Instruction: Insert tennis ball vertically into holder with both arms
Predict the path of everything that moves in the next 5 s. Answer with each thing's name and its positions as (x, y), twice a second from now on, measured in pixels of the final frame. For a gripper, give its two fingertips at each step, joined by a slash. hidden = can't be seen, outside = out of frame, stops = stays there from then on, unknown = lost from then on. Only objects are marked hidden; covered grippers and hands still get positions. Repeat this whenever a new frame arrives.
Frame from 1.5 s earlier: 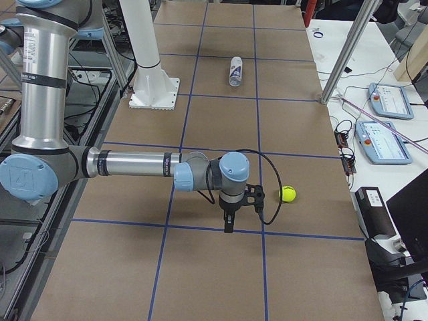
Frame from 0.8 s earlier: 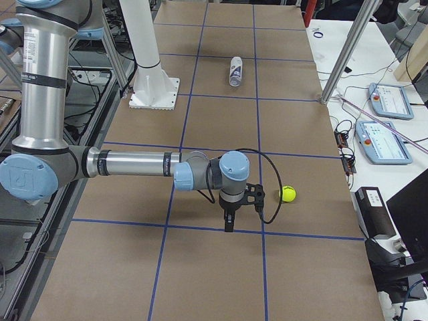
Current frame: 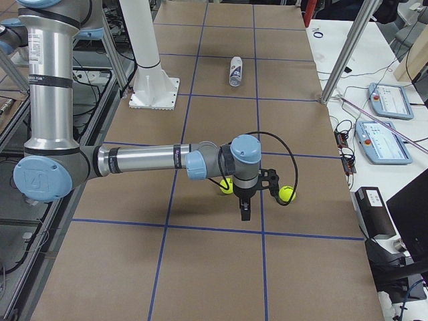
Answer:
robot's left gripper: outside outside outside (268, 5)/(258, 11) (266, 22)/(254, 26) (256, 42)/(243, 44) (250, 55)/(236, 57) (246, 65)/(232, 68) (243, 72)/(229, 75) (242, 76)/(228, 78) (242, 80)/(229, 82)
robot's right gripper: (243, 196)/(245, 218) (249, 188)/(253, 210) (256, 178)/(261, 199) (262, 166)/(269, 186) (259, 175)/(266, 195) (257, 179)/(265, 199) (254, 179)/(261, 199) stops

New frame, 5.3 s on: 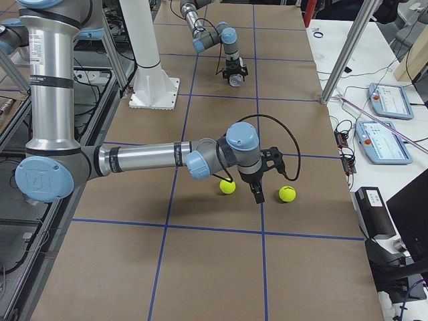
clear tennis ball can: (235, 72) (236, 72) (236, 73) (239, 69) (242, 65) (243, 67) (244, 70) (249, 70) (246, 73) (244, 76) (242, 78)
robot's left gripper: (243, 82)/(229, 84) (242, 82)/(229, 84) (242, 83)/(231, 84) (246, 76)/(234, 78) (251, 67)/(238, 70) (251, 64)/(238, 67) (255, 64)/(241, 66) (259, 60)/(246, 62) (257, 60)/(244, 62) (253, 65)/(240, 67) (250, 68)/(237, 69)

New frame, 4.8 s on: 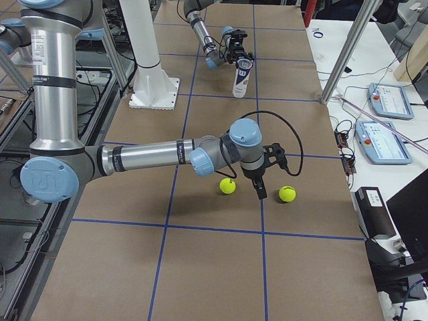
yellow tennis ball: (227, 186) (227, 186) (227, 186) (227, 186) (227, 186) (227, 186) (227, 186) (228, 183) (230, 170) (239, 148) (247, 126)
robot's right gripper: (255, 176)/(262, 196) (250, 171)/(257, 190) (246, 167)/(253, 185) (241, 162)/(246, 180) (232, 166)/(234, 183) (227, 171)/(230, 188) (225, 180)/(229, 196) (225, 181)/(228, 193) (227, 166)/(230, 177) (238, 144)/(241, 156) (244, 121)/(247, 133)

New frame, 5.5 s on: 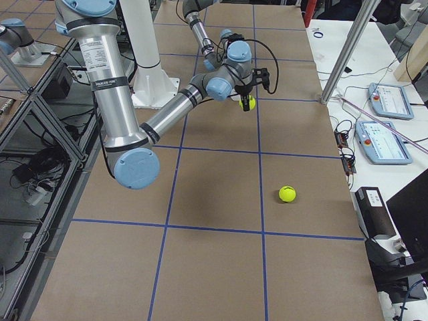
yellow tennis ball: (247, 103) (246, 86) (244, 68) (244, 58) (245, 57) (241, 63) (238, 70) (237, 79) (237, 88) (237, 92) (237, 92)
robot's right gripper: (245, 98)/(247, 110) (244, 76)/(245, 88) (242, 60)/(241, 71) (243, 56)/(241, 65) (245, 55)/(243, 62) (243, 57)/(241, 64) (241, 55)/(238, 65) (241, 56)/(238, 66) (256, 76)/(257, 87) (273, 104)/(278, 117) (283, 144)/(291, 159)

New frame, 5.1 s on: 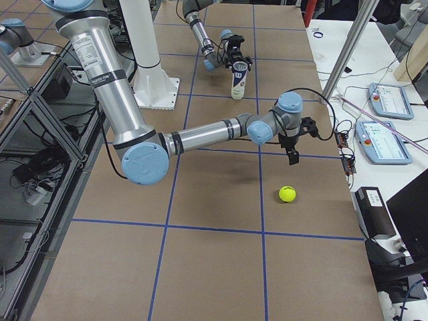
yellow tennis ball: (287, 194) (287, 194) (287, 194) (287, 194) (287, 194) (287, 193) (290, 162) (283, 128) (268, 100) (253, 72) (243, 61)
robot's right gripper: (284, 149)/(292, 164) (286, 179)/(295, 196) (287, 187)/(296, 203) (290, 182)/(299, 199) (286, 186)/(295, 201) (285, 189)/(293, 201) (291, 160)/(296, 171) (286, 112)/(288, 124) (269, 67)/(268, 80) (252, 49)/(251, 61) (244, 53)/(243, 65)

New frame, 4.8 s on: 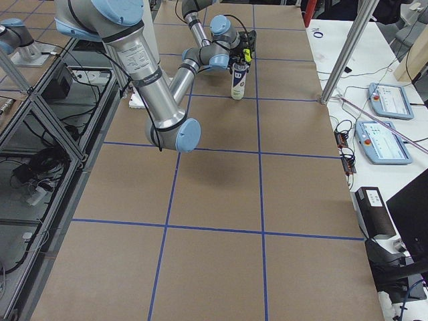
yellow tennis ball: (244, 56) (241, 66) (239, 77) (237, 83) stops
robot's left gripper: (247, 73)/(232, 74) (247, 73)/(232, 74) (247, 73)/(232, 75) (247, 73)/(232, 75) (247, 72)/(232, 73) (250, 66)/(235, 68) (259, 57)/(244, 59) (272, 47)/(259, 51) (284, 24)/(274, 28) (281, 12)/(272, 17) (275, 7)/(267, 12)
robot's right gripper: (248, 51)/(246, 63) (242, 54)/(240, 65) (241, 53)/(239, 66) (241, 50)/(239, 65) (251, 60)/(251, 74) (272, 91)/(276, 105) (277, 136)/(284, 152) (266, 179)/(272, 199) (254, 197)/(259, 219) (249, 201)/(254, 224) (247, 203)/(251, 225)

